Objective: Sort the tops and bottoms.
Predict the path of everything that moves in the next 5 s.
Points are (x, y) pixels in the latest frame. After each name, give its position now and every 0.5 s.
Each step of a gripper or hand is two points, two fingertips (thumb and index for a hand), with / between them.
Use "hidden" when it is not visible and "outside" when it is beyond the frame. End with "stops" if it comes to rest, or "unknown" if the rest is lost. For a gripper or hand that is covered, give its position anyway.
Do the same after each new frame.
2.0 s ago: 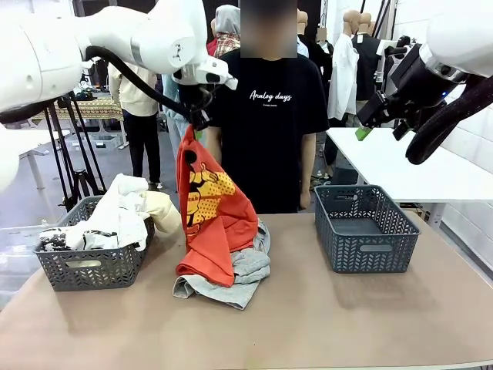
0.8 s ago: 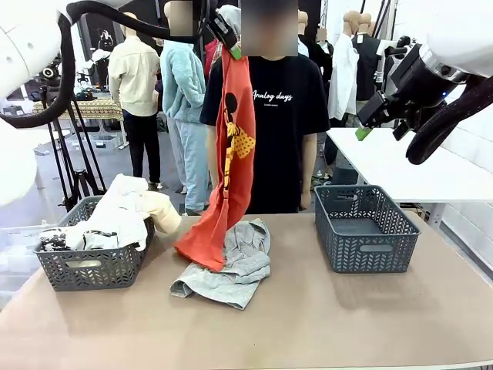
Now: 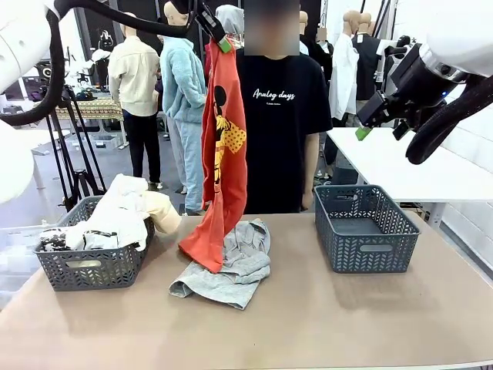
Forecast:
red cartoon print shirt: (220, 162) (219, 162) (219, 162) (219, 162) (219, 162) (219, 162) (219, 162) (217, 159) (206, 150) (153, 121) (140, 113)
hand on the left: outside outside (200, 206)/(193, 211) (158, 171)/(151, 177) (128, 136)/(120, 144) (125, 142)/(117, 154) (126, 147)/(115, 161) (120, 147)/(110, 161) (113, 146)/(103, 160) outside (214, 186)/(210, 190)
hand on the right: (303, 206)/(306, 210) (307, 207)/(310, 210) (310, 207)/(313, 211) (312, 207)/(316, 211) (313, 207)/(316, 211) (314, 207)/(318, 211) (314, 207)/(318, 211) (310, 207)/(314, 211) (305, 207)/(308, 211) stops
robot's left gripper: (227, 48)/(227, 48) (227, 48)/(227, 48) (227, 48)/(227, 48) (227, 48)/(227, 48) (227, 48)/(227, 48) (227, 48)/(227, 48) (227, 48)/(227, 48) (227, 48)/(227, 48) (194, 29)/(193, 29) outside outside

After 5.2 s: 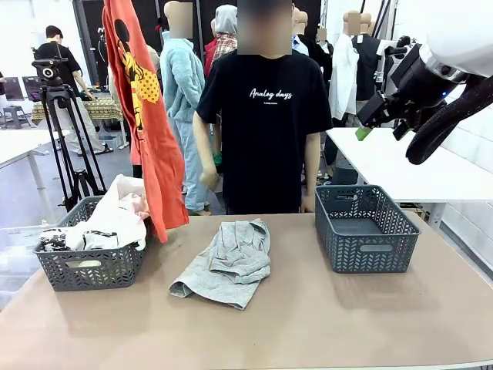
red cartoon print shirt: (146, 116) (126, 116) (107, 127) (88, 138) (90, 142) (91, 148) (94, 174) (95, 183) (98, 192) (99, 203) (100, 213)
hand on the left: (214, 186)/(210, 190) (220, 202)/(216, 207) (219, 202)/(216, 207) (219, 203)/(216, 207) (218, 203)/(215, 207) (218, 203)/(215, 208) (218, 206)/(214, 211) stops
robot's left gripper: outside outside outside outside (66, 10)/(66, 9) (70, 16)/(70, 15) (79, 83)/(79, 83) (87, 99)/(87, 98) (95, 115)/(95, 115) (94, 171)/(94, 170) (91, 201)/(91, 200)

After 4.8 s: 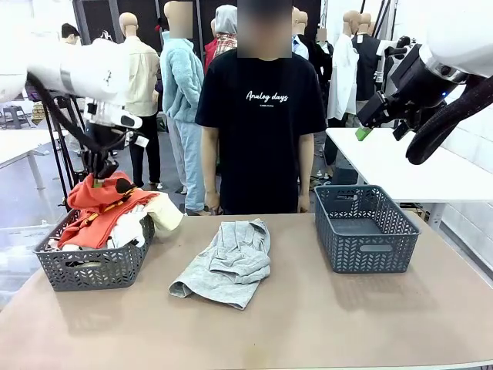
red cartoon print shirt: (100, 210) (101, 216) (101, 216) (101, 216) (103, 216) (104, 222) (103, 221) (102, 220) (102, 218) stops
robot's left gripper: (94, 191)/(94, 191) (88, 216)/(87, 215) (92, 225)/(91, 225) (94, 225)/(93, 225) (106, 221)/(105, 221) (102, 240)/(101, 240) (101, 238)/(99, 237) (105, 226)/(90, 223) (106, 216)/(79, 211) (105, 213)/(77, 208) (104, 212)/(77, 207)

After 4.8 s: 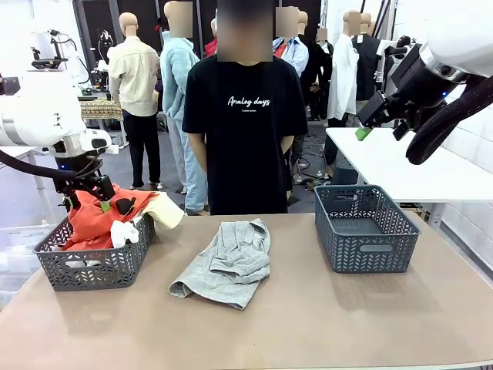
robot's left gripper: (104, 212)/(77, 207) (104, 212)/(77, 207) (100, 201)/(72, 196) (81, 129)/(51, 122) (113, 109)/(90, 104) (125, 121)/(104, 117) (118, 112)/(96, 108) (107, 97)/(85, 92) stops
robot's right gripper: (394, 138)/(359, 138) (394, 138)/(359, 138) (394, 138)/(359, 138) (394, 138)/(359, 137) (394, 138)/(359, 138) (394, 138)/(359, 138) (394, 137)/(358, 136) (309, 160)/(280, 156) (297, 164)/(269, 160) (263, 196)/(234, 194) (243, 198)/(215, 199)

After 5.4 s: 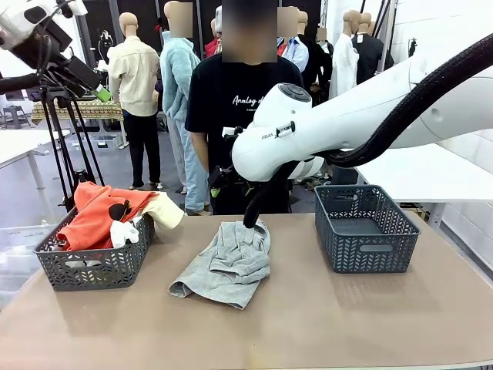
gray garment: (228, 265) (228, 265) (228, 265) (228, 265) (228, 265) (228, 265) (228, 265) (227, 265) (228, 266) (228, 262) (227, 253)
robot's right gripper: (242, 193)/(214, 194) (248, 216)/(217, 216) (239, 247)/(208, 251) (249, 252)/(219, 258) (246, 249)/(217, 256) (251, 253)/(223, 262) (250, 259)/(223, 269) (242, 258)/(229, 263) (240, 264)/(239, 265) (240, 248)/(238, 249) (224, 178)/(222, 179)

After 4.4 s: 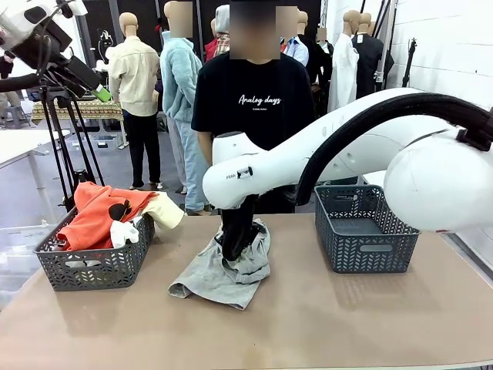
gray garment: (228, 264) (228, 255) (228, 251) (231, 217) (243, 165) (224, 150) (228, 155) stops
hand on the left: outside outside outside outside outside outside outside outside (123, 147)/(114, 150) (118, 129)/(109, 140) (121, 143)/(111, 157)
robot's right gripper: (240, 259)/(239, 259) (227, 182)/(225, 182) (231, 188)/(230, 189) (242, 130)/(240, 131) (237, 58)/(236, 59) (230, 58)/(228, 59) stops

